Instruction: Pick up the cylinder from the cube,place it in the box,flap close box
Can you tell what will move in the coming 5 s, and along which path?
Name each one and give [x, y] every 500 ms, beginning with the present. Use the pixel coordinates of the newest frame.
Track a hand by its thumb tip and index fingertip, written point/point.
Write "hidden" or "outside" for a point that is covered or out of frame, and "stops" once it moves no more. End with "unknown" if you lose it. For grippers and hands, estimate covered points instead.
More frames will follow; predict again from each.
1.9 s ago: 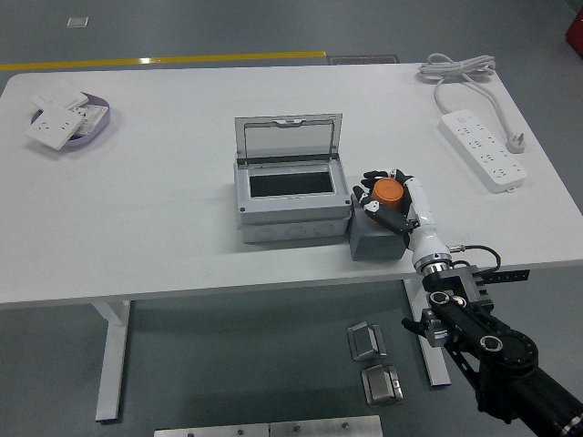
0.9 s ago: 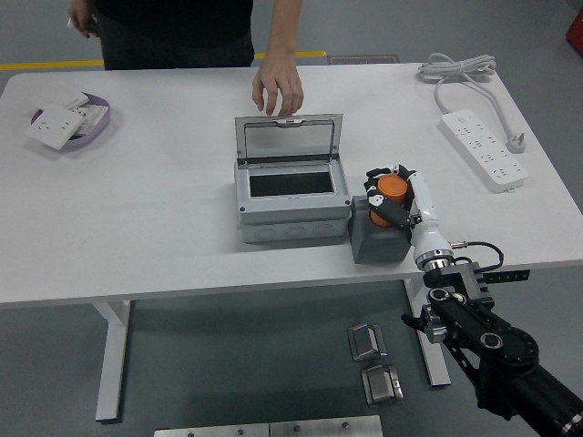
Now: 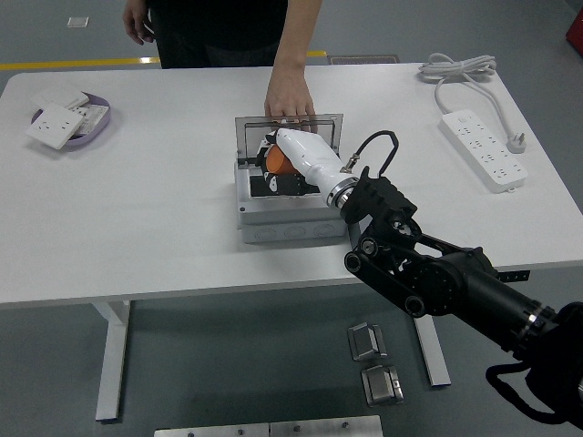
orange cylinder: [289, 161] [299, 160] [295, 162] [298, 184] stops
transparent hinged box lid: [289, 138] [289, 138] [289, 138] [289, 138] [289, 138] [289, 138] [290, 144] [291, 155] [293, 170] [294, 178] [294, 178]
black and white robot hand: [267, 176]/[258, 162] [282, 171]/[272, 161] [272, 167]/[261, 153] [253, 162]/[249, 142] [249, 96]/[248, 72] [290, 116]/[291, 97] [285, 135]/[285, 117] [275, 161]/[273, 140] [277, 182]/[270, 156] [294, 175]/[289, 151] [375, 142]/[378, 123]
human hand on the right: [269, 125]/[278, 150] [268, 124]/[277, 150] [268, 124]/[277, 150] [268, 124]/[277, 151] [268, 124]/[277, 152] [268, 124]/[277, 152] [268, 122]/[277, 152] [268, 123]/[276, 149] [264, 121]/[276, 149] [110, 83]/[124, 101] outside
human hand on the left: [149, 38]/[143, 44] [148, 36]/[141, 43] [148, 36]/[142, 40] [150, 35]/[143, 40] [151, 35]/[144, 40] [151, 34]/[144, 39] [151, 35]/[145, 40] [144, 29]/[140, 34] [82, 17]/[81, 24] outside outside

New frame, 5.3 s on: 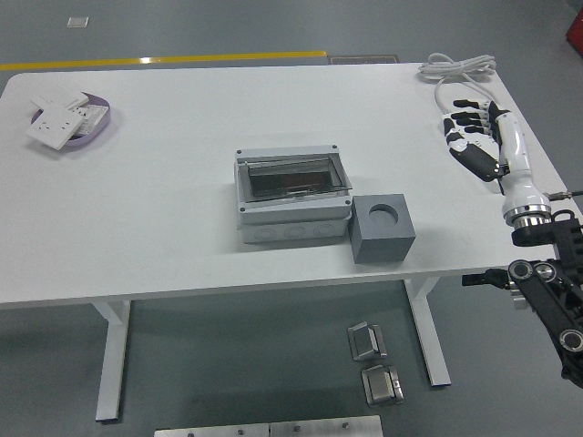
black and white robot hand: [447, 119]/[455, 103] [545, 106]/[555, 83] [568, 96]/[580, 83] [563, 100]/[580, 86] [555, 103]/[574, 88] [554, 104]/[572, 89] [550, 105]/[569, 90] stops

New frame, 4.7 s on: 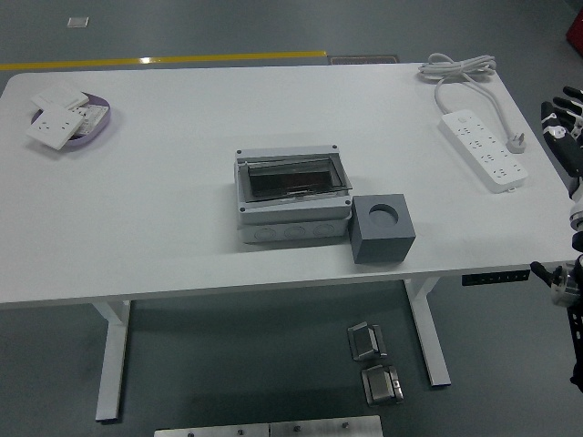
orange cylinder: [302, 184] [302, 184] [302, 184] [302, 184] [302, 184] hidden [270, 184] [342, 200] [389, 208] stops
transparent hinged box lid: [294, 178] [294, 178] [294, 174] [291, 156] [288, 138] stops
black and white robot hand: [546, 104]/[564, 89] [547, 106]/[565, 92] [547, 105]/[565, 90] [543, 100]/[562, 86] [542, 101]/[560, 87] [540, 103]/[558, 89] [540, 101]/[558, 87] [542, 97]/[558, 84] [540, 98]/[555, 84] [515, 111]/[531, 95] [438, 138]/[460, 110]
human hand on the right: outside [56, 49]/[60, 60] [278, 150]/[284, 178] [278, 144]/[277, 157] [281, 109]/[281, 123] [279, 159]/[253, 174] [271, 178]/[244, 189] [340, 188]/[342, 197] [369, 150]/[388, 152] [216, 60]/[235, 60] outside

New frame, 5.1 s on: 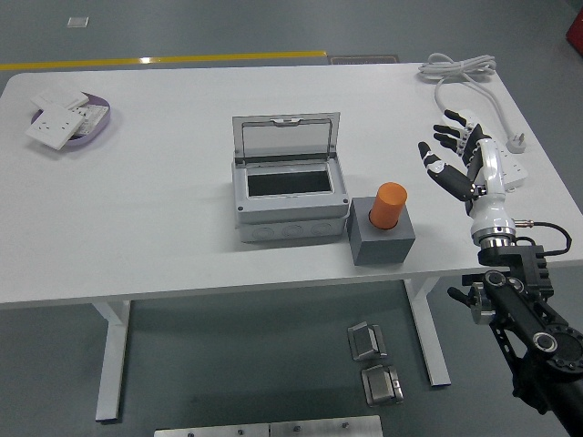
orange cylinder: [388, 206] [388, 206] [388, 206] [385, 205] [386, 206] [385, 206] [390, 190] [339, 155] [296, 160] [293, 167] [294, 166]
black and white robot hand: [422, 144]/[445, 113] [384, 163]/[404, 130] [366, 184]/[378, 157] [356, 191]/[365, 168] [359, 191]/[366, 172] [363, 190]/[362, 179] [370, 173]/[367, 162] [314, 153]/[308, 139] [268, 170]/[260, 154] [266, 178]/[258, 166] [268, 174]/[260, 162]
human hand on the right: outside outside outside outside outside outside [102, 15]/[108, 20] [246, 43]/[253, 50] [271, 101]/[279, 111] [270, 119]/[277, 139] [269, 116]/[278, 139]
human hand on the left: outside outside outside outside outside outside outside [117, 57]/[112, 63] [147, 44]/[140, 50] [165, 36]/[158, 42] [167, 38]/[163, 45]

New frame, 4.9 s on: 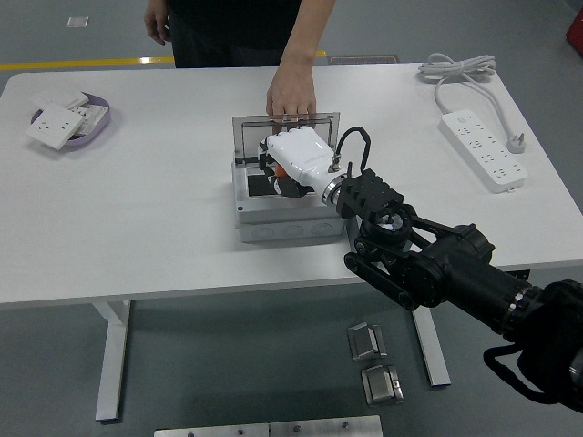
orange cylinder: [295, 166] [291, 165] [306, 188] [312, 188] stops
transparent hinged box lid: [286, 137] [286, 137] [286, 137] [286, 137] [286, 137] [286, 139] [288, 153] [289, 163] [290, 179] stops
black and white robot hand: [269, 175]/[261, 164] [263, 168]/[254, 154] [250, 169]/[241, 155] [249, 103]/[240, 84] [295, 101]/[291, 86] [299, 129]/[295, 111] [287, 157]/[281, 139] [281, 169]/[273, 148] [294, 175]/[284, 148] [350, 138]/[349, 115] [467, 133]/[472, 99]
human hand on the right: [270, 117]/[278, 138] [269, 116]/[278, 141] [269, 116]/[278, 143] [270, 117]/[277, 149] [270, 116]/[277, 149] [270, 116]/[277, 150] [269, 116]/[277, 148] [268, 118]/[276, 147] [228, 108]/[237, 133] [67, 68]/[80, 74] outside
human hand on the left: [168, 38]/[163, 45] [164, 39]/[160, 46] [164, 39]/[160, 46] [165, 39]/[161, 46] [164, 40]/[160, 46] [164, 40]/[160, 46] [163, 39]/[160, 45] [151, 32]/[150, 38] [126, 24]/[127, 31] outside outside

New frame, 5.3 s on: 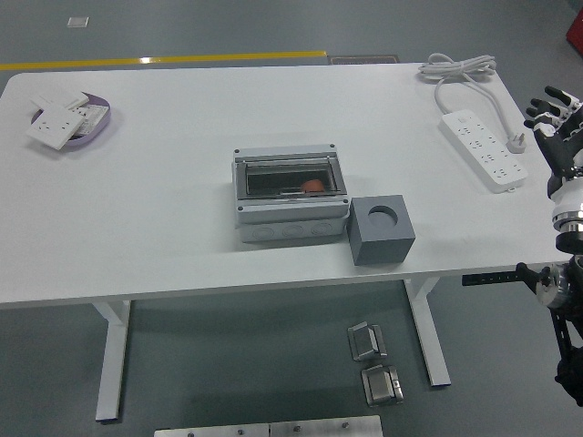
black and white robot hand: [537, 130]/[546, 89] [517, 108]/[529, 93] [496, 118]/[514, 96] [487, 121]/[512, 94] [489, 119]/[516, 91] [494, 115]/[524, 87] [512, 106]/[545, 84] [555, 91]/[560, 84] [555, 94]/[562, 89] [562, 94]/[567, 89] [564, 94]/[570, 89]

